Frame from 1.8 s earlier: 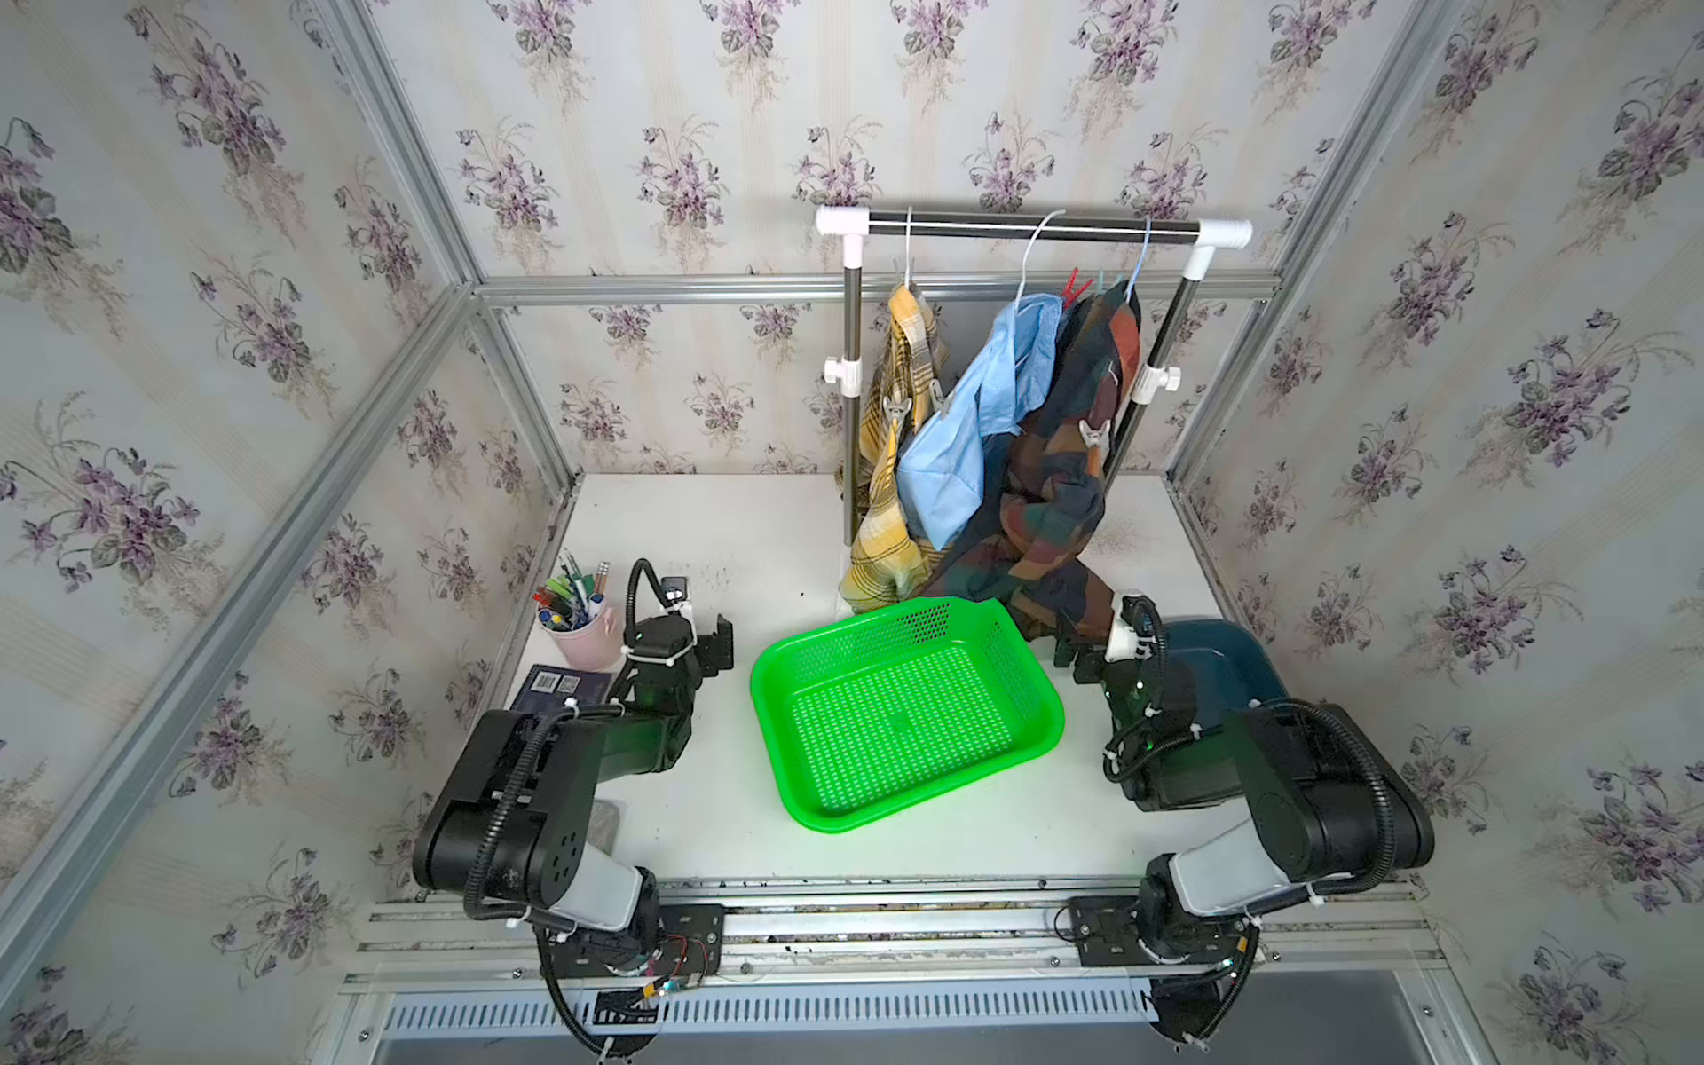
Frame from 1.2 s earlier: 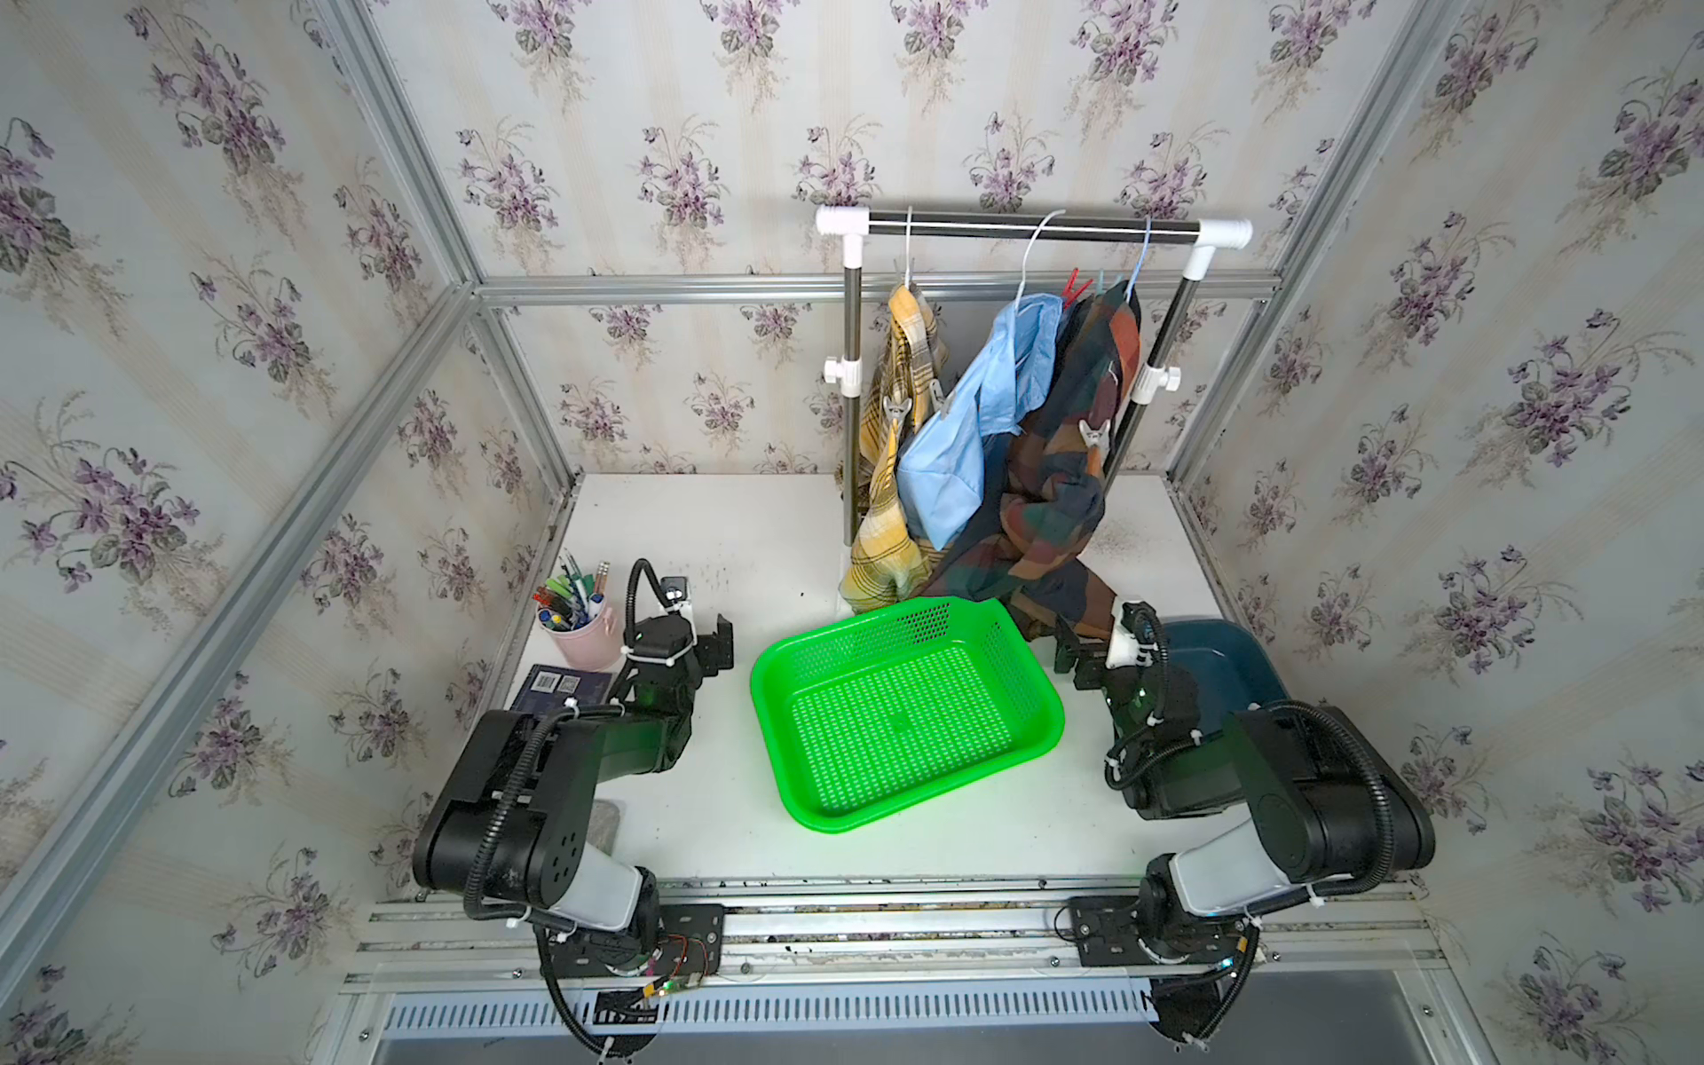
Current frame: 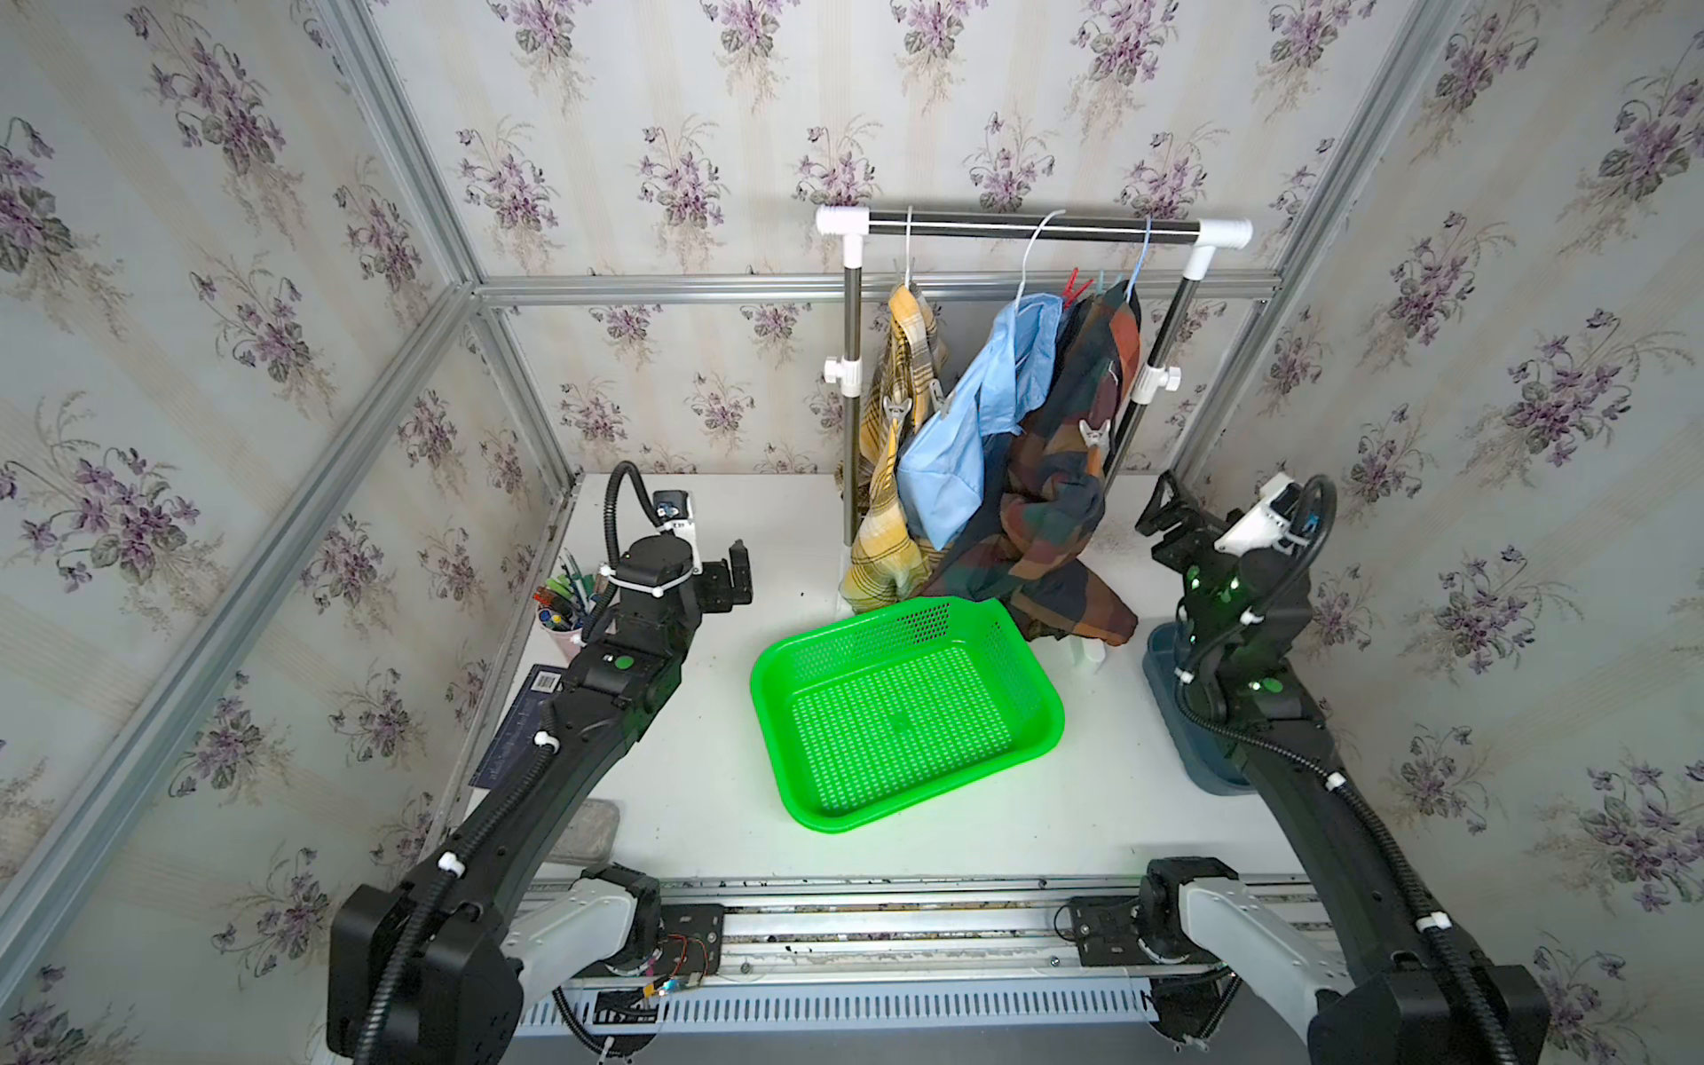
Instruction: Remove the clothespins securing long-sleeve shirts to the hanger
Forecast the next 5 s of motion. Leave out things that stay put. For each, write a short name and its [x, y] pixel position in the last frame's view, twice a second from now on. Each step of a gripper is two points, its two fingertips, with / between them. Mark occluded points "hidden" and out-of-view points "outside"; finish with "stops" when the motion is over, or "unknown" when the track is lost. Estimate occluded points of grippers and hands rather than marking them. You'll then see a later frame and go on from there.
dark plaid shirt: [1046, 493] [1046, 493] [1046, 493] [1053, 491] [1066, 484] [1086, 486] [1105, 496] [1101, 511] [1109, 522] [1127, 508] [1141, 469]
light blue hanger: [1118, 314] [1118, 314] [1118, 314] [1125, 301] [1136, 283] [1162, 277] [1189, 292] [1167, 330] [1173, 368] [1213, 393] [1264, 397]
teal clothespin: [1100, 282] [1100, 282] [1100, 282] [1103, 272] hidden [1121, 264] [1127, 271] [1112, 299] [1116, 321] [1123, 311] [1103, 256]
pale grey clothespin: [1094, 434] [1088, 432] [1084, 431] [1098, 431] [1125, 431] [1168, 441] [1205, 470] [1182, 509] [1190, 555] [1247, 609] [1319, 652]
metal clothes rack: [1012, 413] [1012, 413] [1012, 413] [1015, 416] [1018, 419] [1025, 424] [1038, 432] stops
robot's left gripper: [666, 548]/[740, 546] [747, 624]/[816, 645] [745, 654]/[816, 680] [740, 703]/[812, 719] [764, 690]/[831, 706] [851, 668]/[906, 706] [1088, 719]/[1128, 785] [1129, 679]/[1176, 731] [1120, 690]/[1166, 742] [1133, 650]/[1195, 694] [1107, 572]/[1196, 617]
robot's right gripper: [1168, 476]/[1230, 511] [1148, 345]/[1195, 385] [1091, 322]/[1127, 347] [1096, 341]/[1098, 342] [1123, 308]/[1127, 310] [1164, 308]/[1167, 310] [1186, 322]/[1189, 323] [1155, 379]/[1159, 379] [1160, 411]/[1163, 412] [1200, 439]/[1202, 439] [1271, 453]/[1271, 451]

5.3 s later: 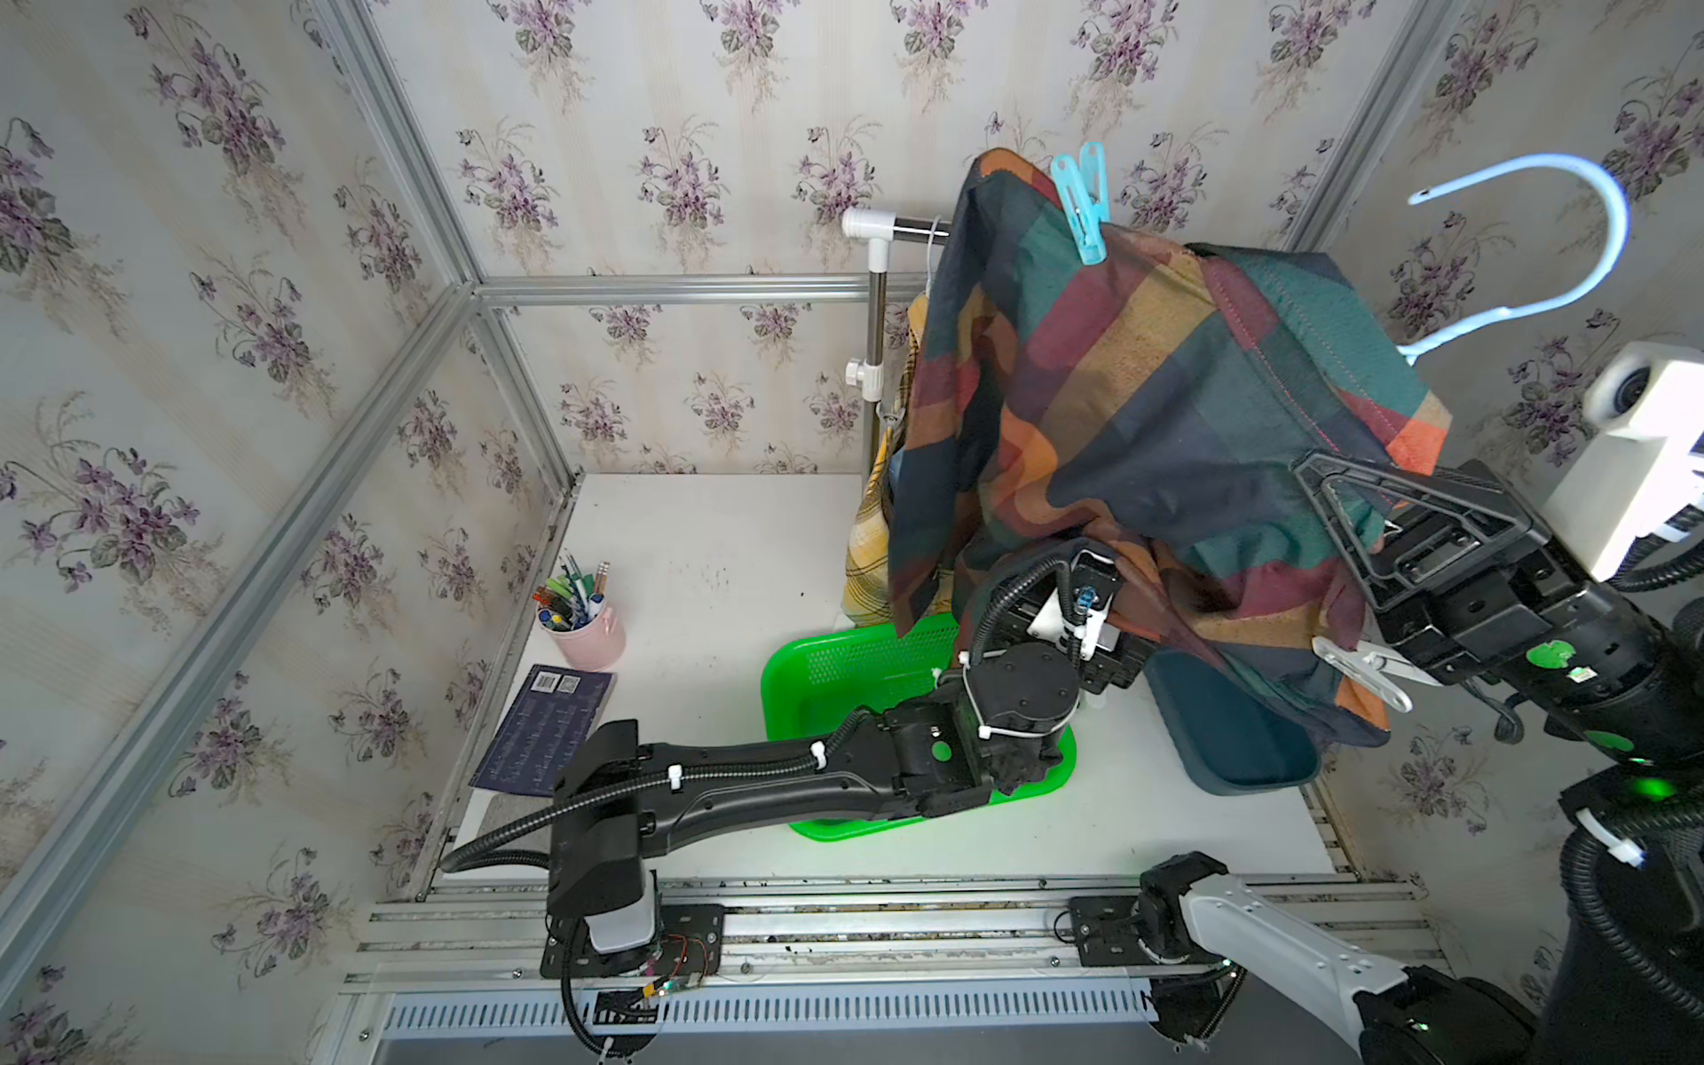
dark plaid shirt: [1150, 439] [996, 548] [952, 615] [926, 658] [921, 676] [924, 684] [924, 690] [917, 690] stops
light blue hanger: [1305, 386] [1092, 477] [994, 554] [932, 596] [921, 607] [919, 618] [916, 623] [907, 623] [896, 616] [903, 616] [915, 629]
teal clothespin: [1081, 202] [913, 389] [862, 507] [812, 564] [807, 578] hidden hidden hidden hidden hidden hidden
pale grey clothespin: [1368, 668] [1227, 671] [1125, 684] [1060, 687] [1044, 687] [1046, 692] [1046, 690] [1045, 661] [1026, 624] [1011, 592] [1016, 581]
robot's left gripper: [1041, 547]/[1136, 587] [964, 608]/[1048, 646] [927, 661]/[996, 696] [877, 710]/[937, 759] [795, 652]/[861, 701] [833, 561]/[885, 616] [871, 584]/[890, 614] [882, 614]/[883, 616] [874, 605]/[876, 609] [890, 602]/[892, 606] [914, 617]/[916, 620]
robot's right gripper: [1292, 448]/[1291, 445] [1114, 519]/[1114, 517] [1016, 584]/[1017, 583] [952, 613]/[952, 612] [937, 620]/[938, 619] [934, 632]/[935, 630] [932, 638]/[932, 637] [924, 627]/[924, 625] [927, 601]/[942, 563] [1043, 508]/[1076, 521] [1039, 578]/[1053, 605]

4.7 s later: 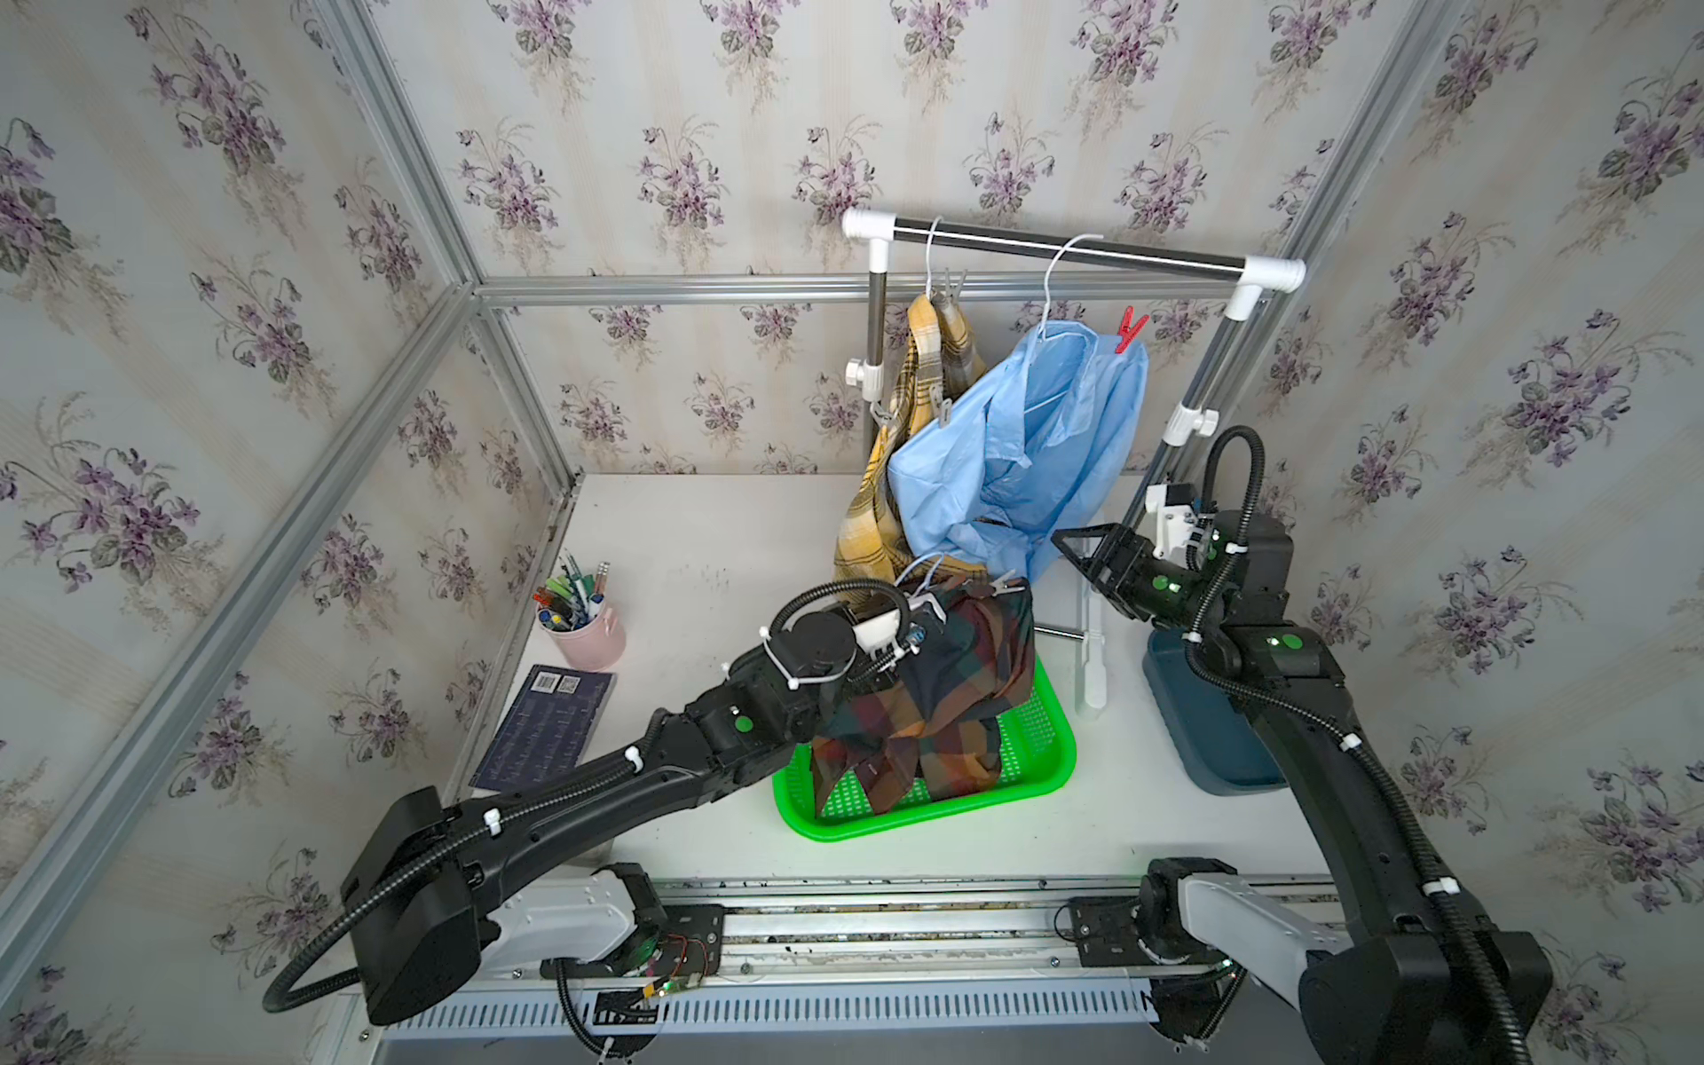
light blue hanger: [908, 618] [918, 635] [917, 638] [917, 640] [920, 642] [925, 645] [929, 647] [929, 645] [929, 640] [919, 629] [916, 624]
pale grey clothespin: [1009, 583] [1019, 581] [1021, 588] [1025, 591] [1030, 591] [1039, 591] [1041, 591] [1043, 593] [1048, 598] [1139, 603] [1170, 647]
robot's left gripper: [894, 602]/[896, 606] [919, 620]/[921, 623] [930, 636]/[932, 639] [940, 646]/[941, 649] [945, 646]/[947, 649] [953, 645]/[954, 647] [957, 648]/[958, 651] [958, 650]/[959, 653] [957, 648]/[958, 651] [923, 621]/[925, 623] [913, 621]/[915, 624]
robot's right gripper: [1055, 536]/[1079, 562] [1033, 594]/[1045, 622] [1030, 580]/[1038, 607] [1029, 580]/[1033, 599] [1037, 574]/[1042, 598] [1045, 574]/[1051, 598] [1050, 581]/[1055, 600] [1053, 591]/[1056, 602] [1059, 600]/[1059, 603] [1139, 596]/[1139, 598] [1212, 665]/[1213, 668]

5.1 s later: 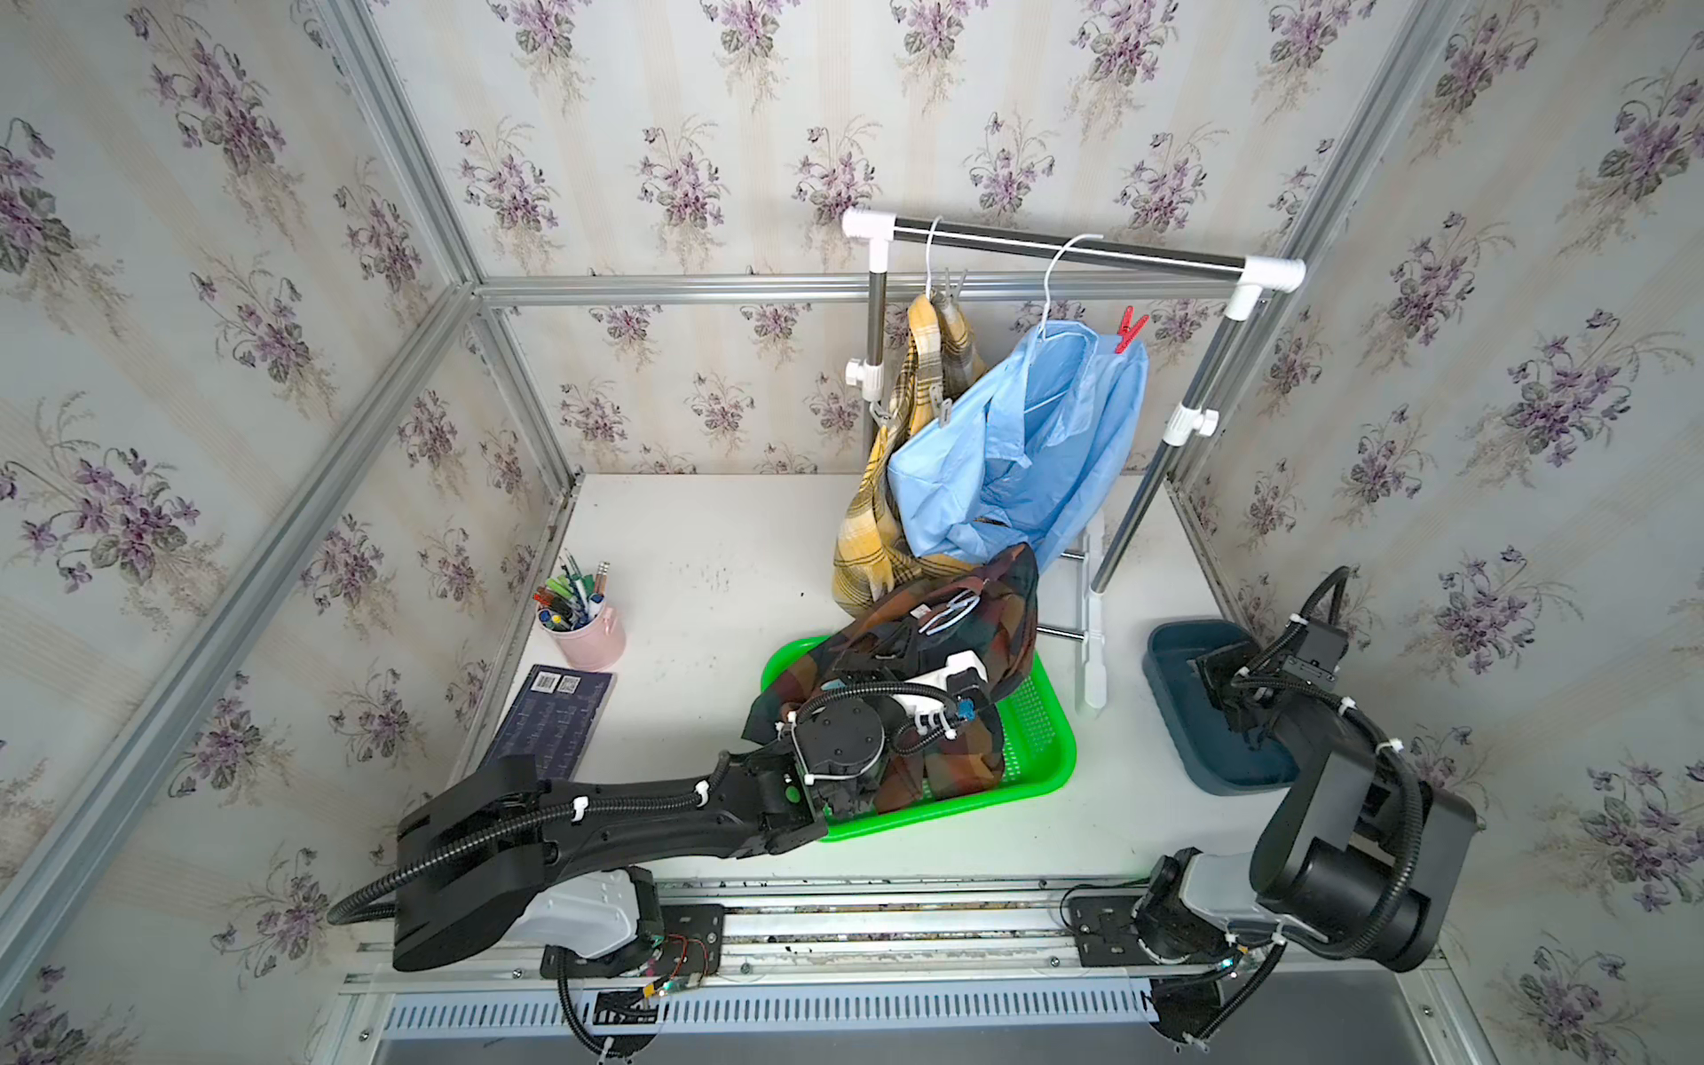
light blue hanger: [916, 623] [916, 625] [925, 633] [949, 635] [961, 627] stops
robot's left gripper: [914, 620]/[916, 623] [918, 624]/[920, 627] [930, 632]/[931, 634] [956, 639]/[958, 642] [928, 605]/[964, 659] [867, 623]/[913, 694] [873, 646]/[895, 700] [883, 653]/[896, 695] [889, 656]/[898, 683] [888, 665]/[892, 676] [868, 668]/[873, 679]
robot's right gripper: [1205, 671]/[1206, 674] [1207, 621]/[1230, 665] [1027, 585]/[1054, 612] [981, 594]/[993, 610] [983, 584]/[984, 586] stops

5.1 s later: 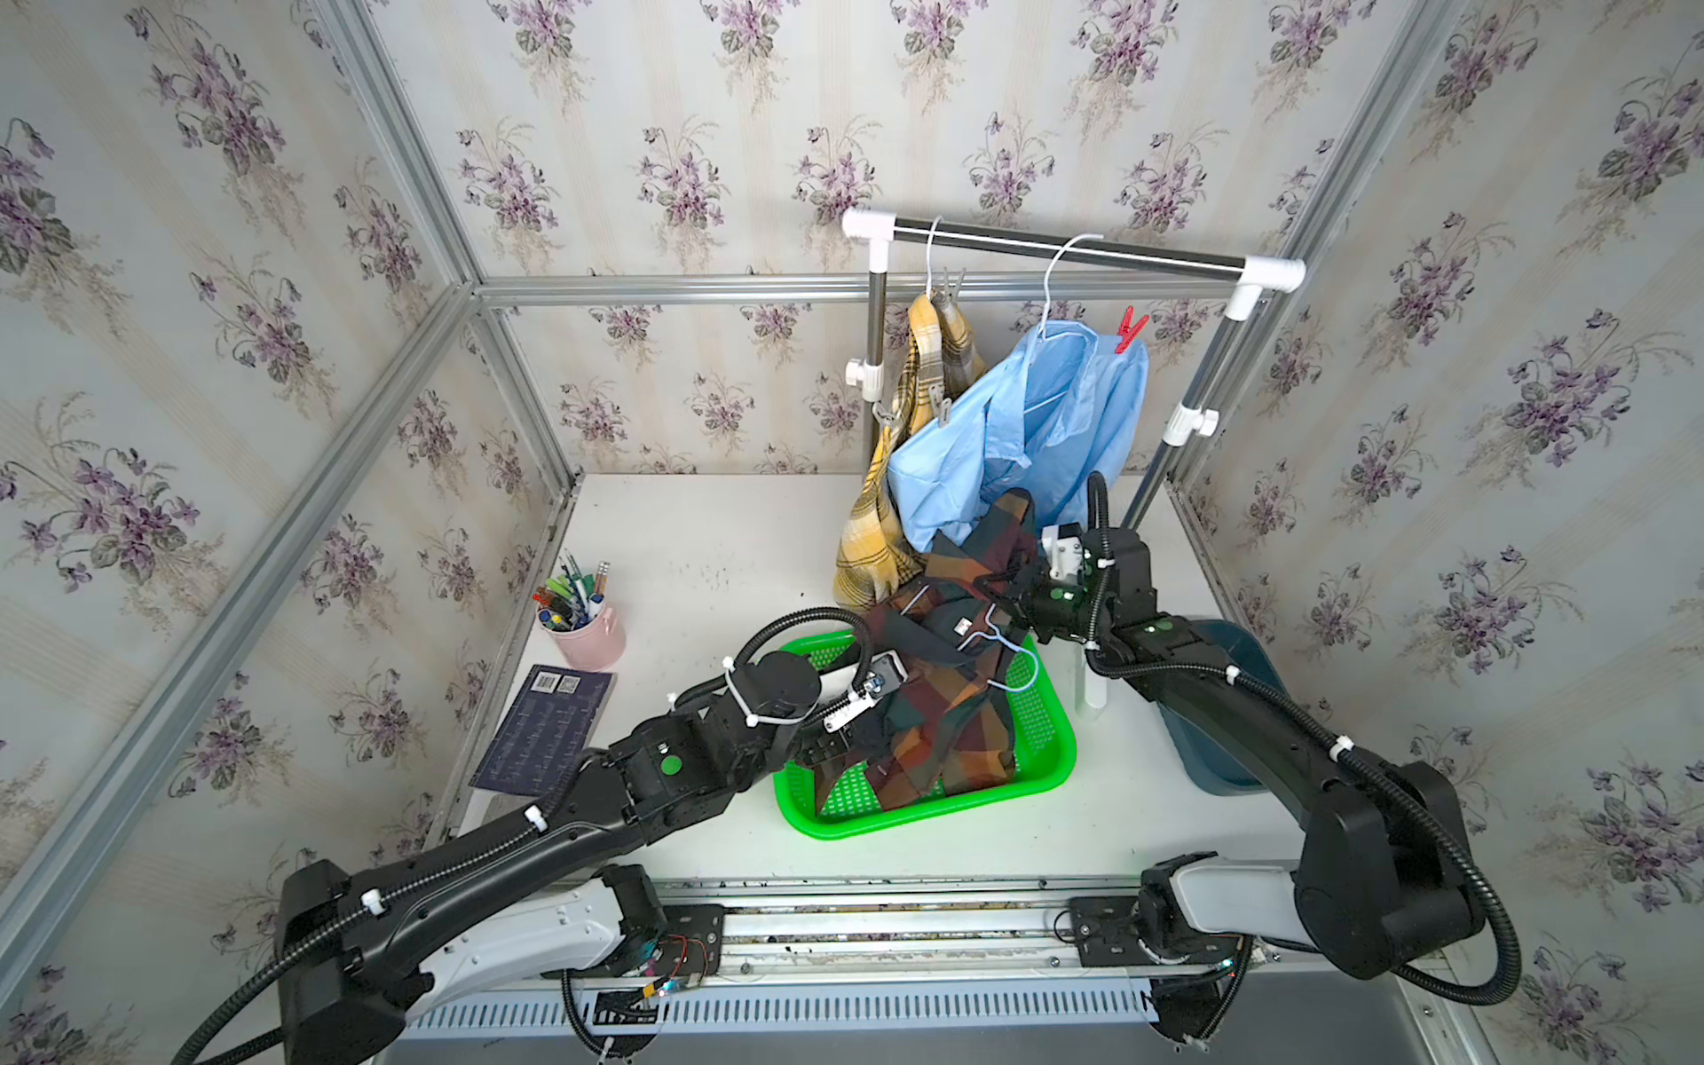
light blue hanger: [961, 631] [958, 684] stops
teal clothespin: hidden hidden [900, 650] [911, 620] [913, 615] [913, 615] [915, 617] [1011, 622] [1172, 653] [1208, 684] [1211, 688]
robot's left gripper: [858, 671]/[864, 682] [864, 663]/[871, 673] [890, 645]/[897, 655] [908, 620]/[917, 629] [917, 614]/[926, 623] [922, 613]/[931, 622] [917, 614]/[934, 631] [850, 587]/[912, 638] [837, 609]/[897, 660] [842, 615]/[901, 669] [867, 634]/[922, 687]
robot's right gripper: [977, 584]/[978, 585] [964, 612]/[992, 637] [1002, 584]/[1047, 603] [932, 604]/[946, 622] [924, 603]/[925, 617] [922, 608]/[922, 616] [921, 608]/[921, 612] [1011, 572]/[1012, 576] [1189, 653]/[1192, 658] [1216, 661]/[1235, 702] [1073, 595]/[1111, 617]

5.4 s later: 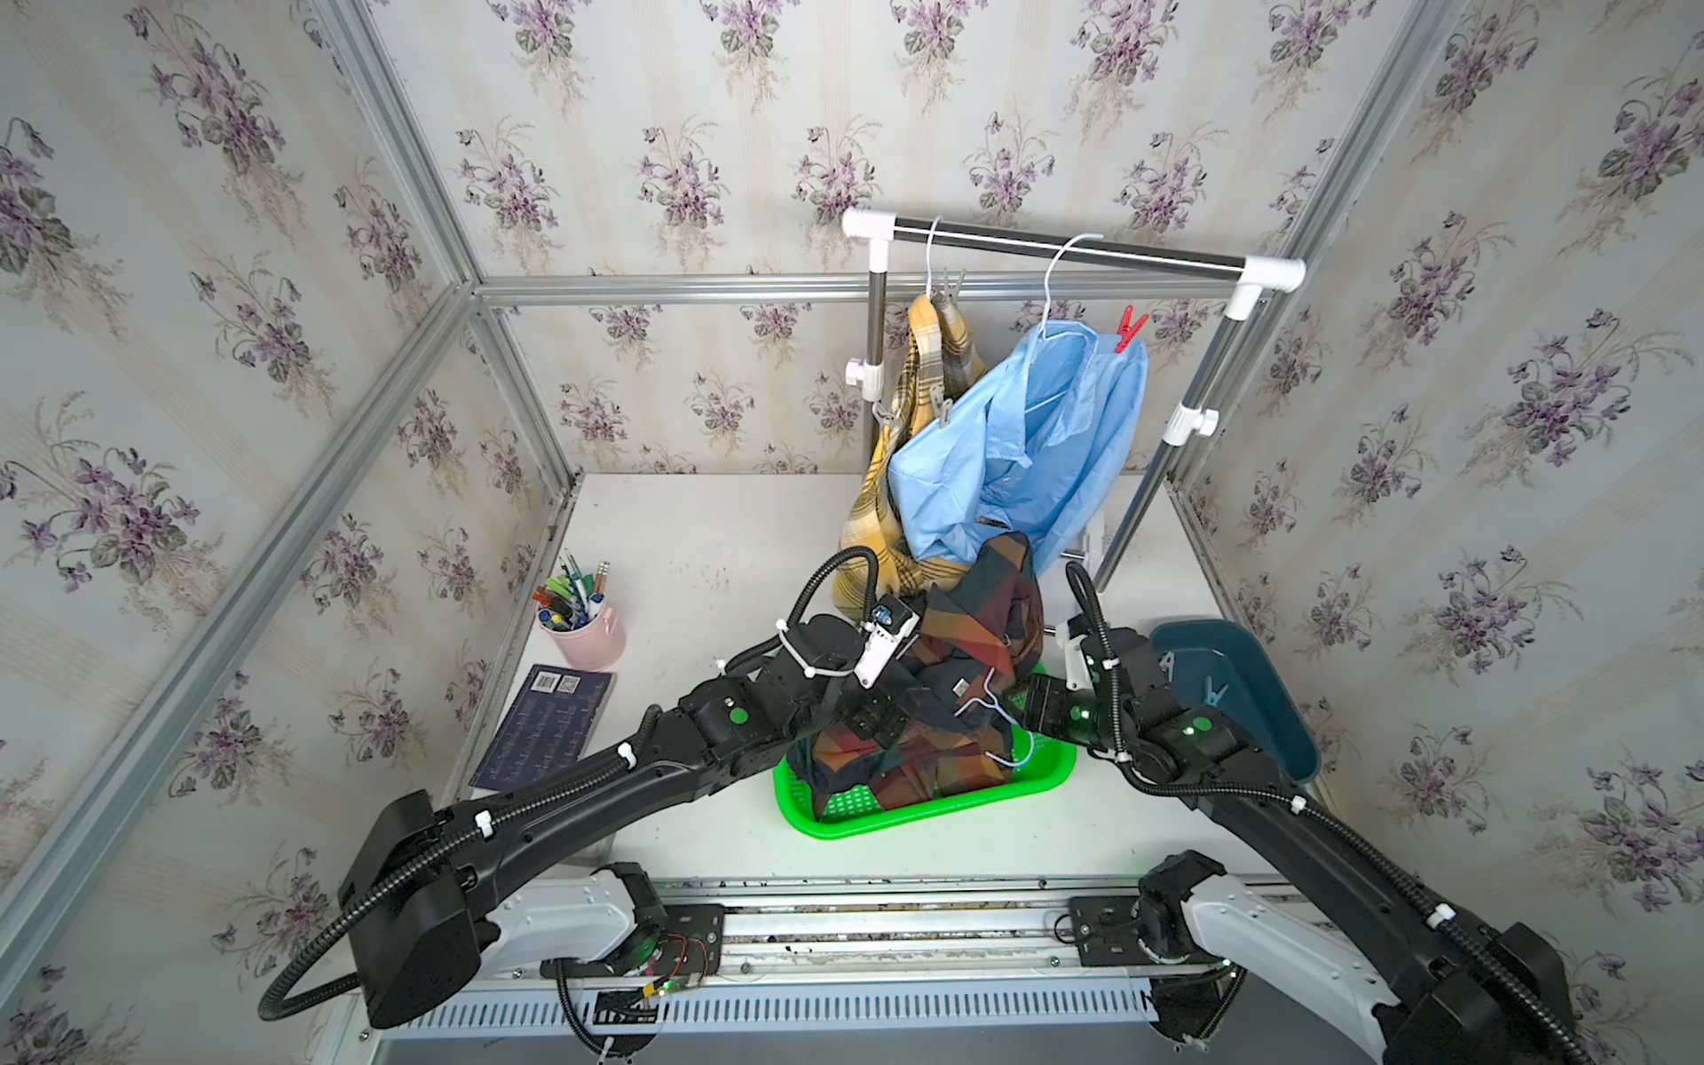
dark plaid shirt: [924, 692] [925, 694] [927, 691] [930, 674] [932, 658] [935, 659] [938, 666] stops
light blue hanger: [958, 690] [956, 696] [951, 690] [937, 638] [931, 597] [940, 585] [949, 591] [954, 602] [951, 591] stops
robot's left gripper: [870, 644]/[925, 693] [868, 651]/[923, 698] [871, 646]/[925, 691] [863, 646]/[905, 711] [849, 684]/[875, 721] [857, 706]/[860, 709] [857, 735]/[859, 738] [851, 717]/[854, 719] [863, 718]/[866, 720] stops
robot's right gripper: [1005, 697]/[1037, 706] [995, 723]/[1024, 730] [994, 739]/[999, 741] [983, 668]/[985, 668] [982, 607]/[983, 608] [1016, 560]/[1017, 561] [1043, 494]/[1044, 496] [1035, 544]/[1055, 556] [963, 596]/[987, 592] [964, 567]/[981, 563] [971, 544]/[973, 544]

